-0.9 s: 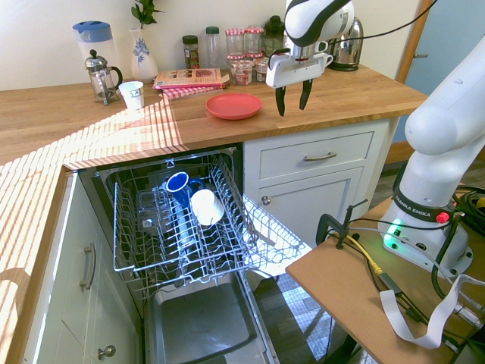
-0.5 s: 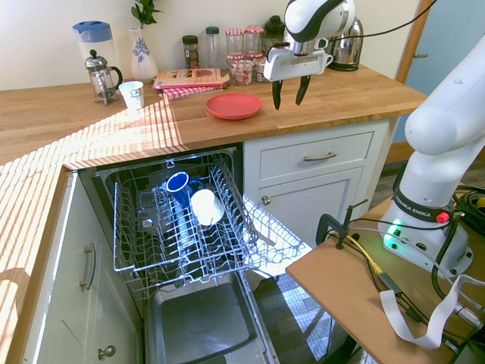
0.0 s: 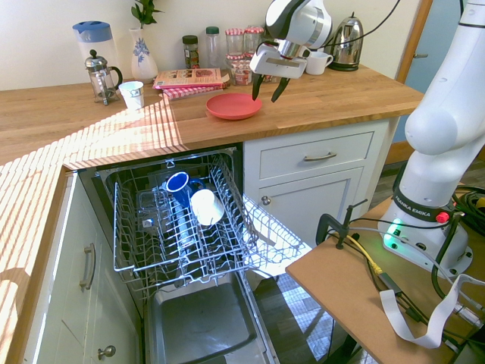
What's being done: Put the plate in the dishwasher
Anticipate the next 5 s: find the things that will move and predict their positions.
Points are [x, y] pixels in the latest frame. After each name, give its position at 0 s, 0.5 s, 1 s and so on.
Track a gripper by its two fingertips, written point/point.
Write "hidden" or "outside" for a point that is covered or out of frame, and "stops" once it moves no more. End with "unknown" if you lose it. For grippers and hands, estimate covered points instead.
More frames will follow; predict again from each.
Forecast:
red plate: [233, 106] [233, 106] [233, 106] [231, 107] [226, 102] [160, 97] [155, 168] [169, 195] [172, 208] [175, 221] [177, 229]
gripper: [276, 99]/[258, 98] [260, 103]/[243, 99] [259, 105]/[246, 100] [258, 106]/[252, 104] [250, 97]/[250, 97] [181, 52]/[181, 52] [163, 134]/[163, 134] [154, 163]/[154, 163] [148, 192]/[148, 192] [159, 205]/[159, 205] [169, 205]/[171, 211]

